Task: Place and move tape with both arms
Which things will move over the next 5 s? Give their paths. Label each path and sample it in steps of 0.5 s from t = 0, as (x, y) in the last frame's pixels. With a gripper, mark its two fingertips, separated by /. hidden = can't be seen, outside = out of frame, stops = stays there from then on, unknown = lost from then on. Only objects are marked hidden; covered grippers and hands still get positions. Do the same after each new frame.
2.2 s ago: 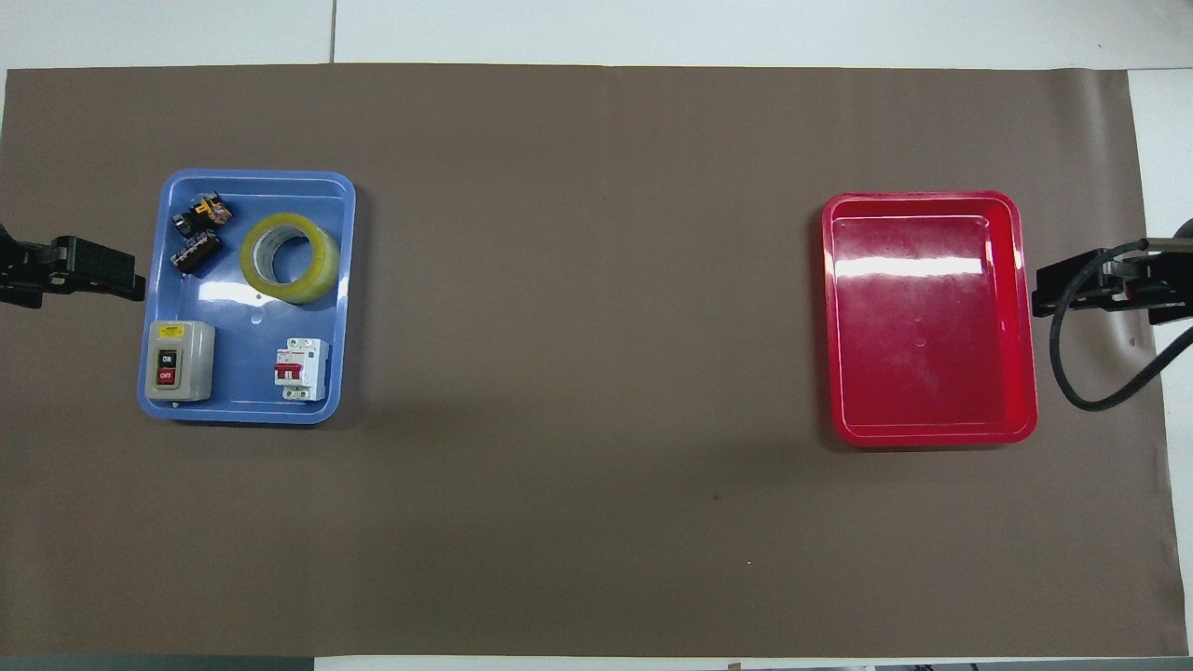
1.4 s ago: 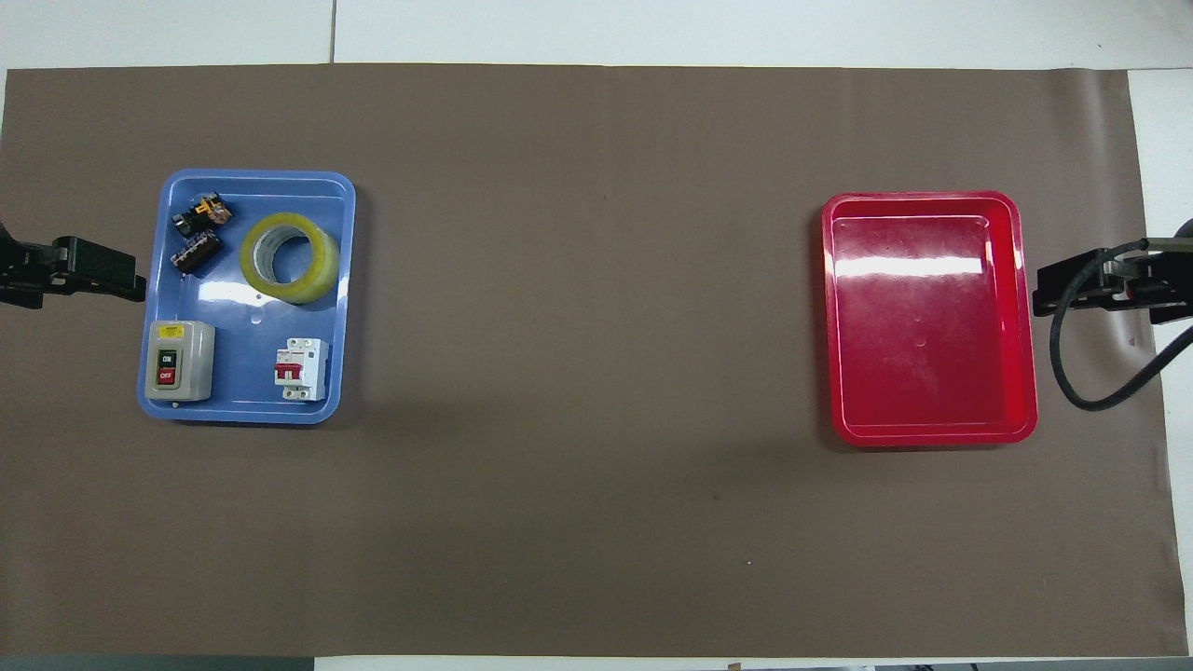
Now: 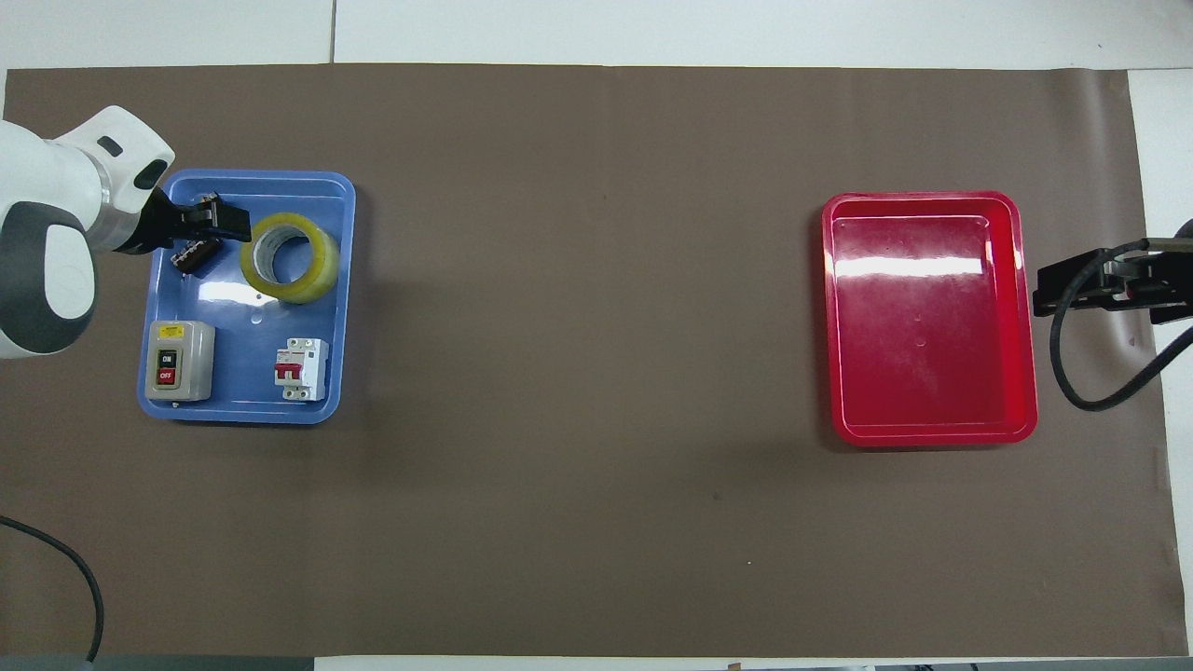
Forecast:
yellow tape roll: (291, 257) (291, 257) (284, 258) (283, 260) (354, 269) (498, 306) (566, 329) stops
robot's left gripper: (237, 226)/(165, 233) (270, 237)/(205, 244) (263, 253)/(241, 255) (239, 256)/(224, 257) (323, 266)/(307, 268) (490, 305)/(474, 308) (540, 322)/(525, 324) (559, 322)/(515, 329) (508, 289)/(438, 304) (345, 270)/(264, 283) (186, 282)/(98, 294)
robot's right gripper: (1155, 310)/(1044, 303) (1155, 310)/(1044, 303) (1155, 310)/(1044, 303) (1155, 310)/(1044, 303) (1155, 310)/(1044, 303) (1154, 308)/(1043, 302) (1154, 283)/(1045, 276) (1138, 277)/(1030, 271) (1133, 280)/(1027, 274) (943, 281)/(848, 289) (703, 299)/(627, 303)

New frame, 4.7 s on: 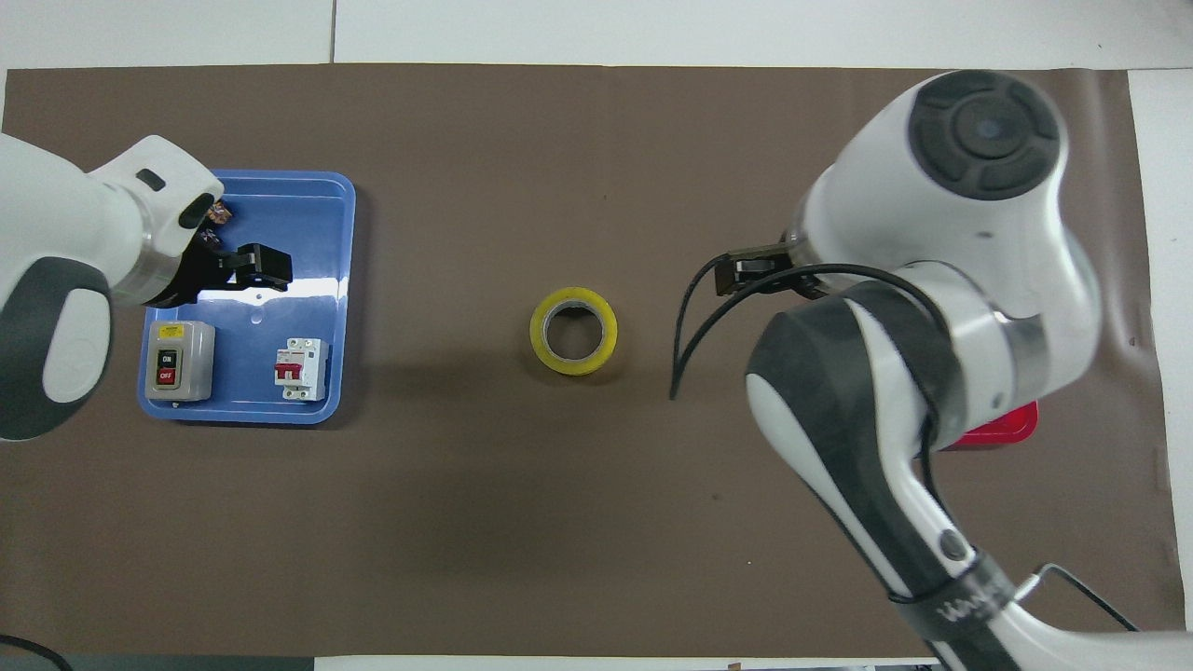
yellow tape roll: (574, 332) (574, 332) (574, 332) (574, 332) (576, 342) (600, 324) (732, 285) (859, 283) (924, 303) (920, 314) (920, 321)
robot's left gripper: (285, 273)/(201, 286) (148, 278)/(54, 292) (78, 283)/outside (96, 291)/outside stops
robot's right gripper: (832, 280)/(745, 288) (657, 311)/(585, 317) (638, 328)/(573, 339) (642, 332)/(580, 349) (626, 336)/(594, 345) (626, 336)/(611, 340) (762, 278)/(745, 280) (940, 265)/(924, 270) (960, 290)/(946, 296) (955, 300)/(941, 306) (958, 303)/(941, 310)

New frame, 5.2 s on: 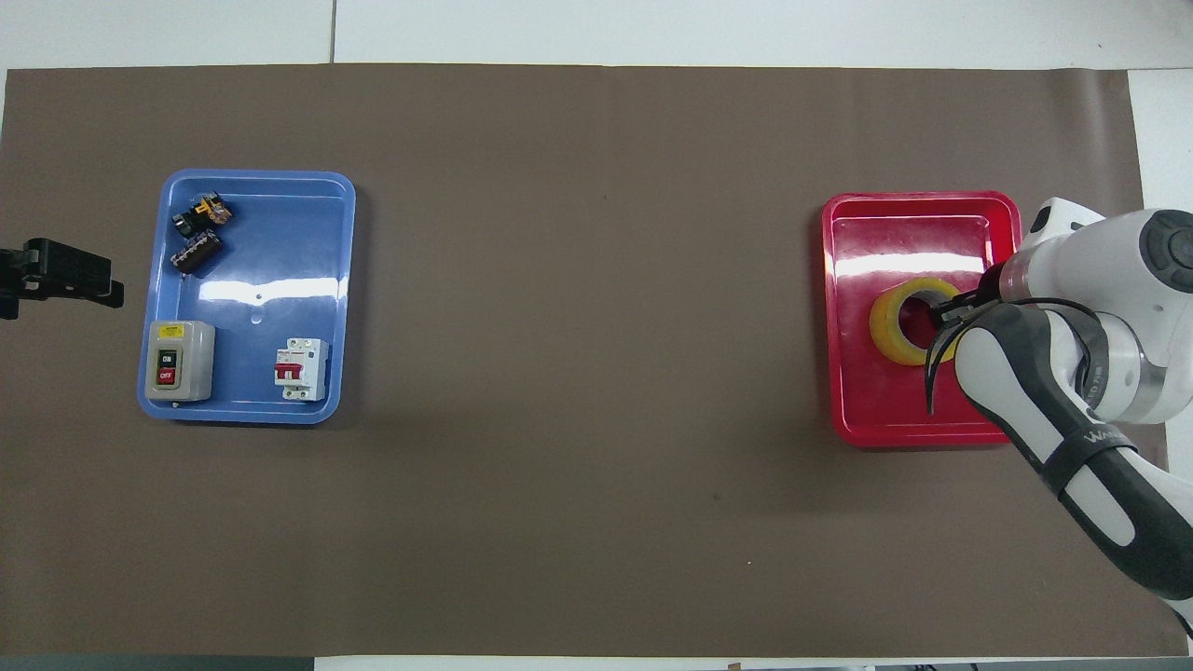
robot's right gripper: (969, 300)/(936, 312) (1008, 263)/(933, 273) (1103, 233)/(1008, 228) outside/(1086, 267) (1179, 310)/(1072, 289) (1165, 308)/(1054, 298) (1160, 301)/(1050, 294) stops

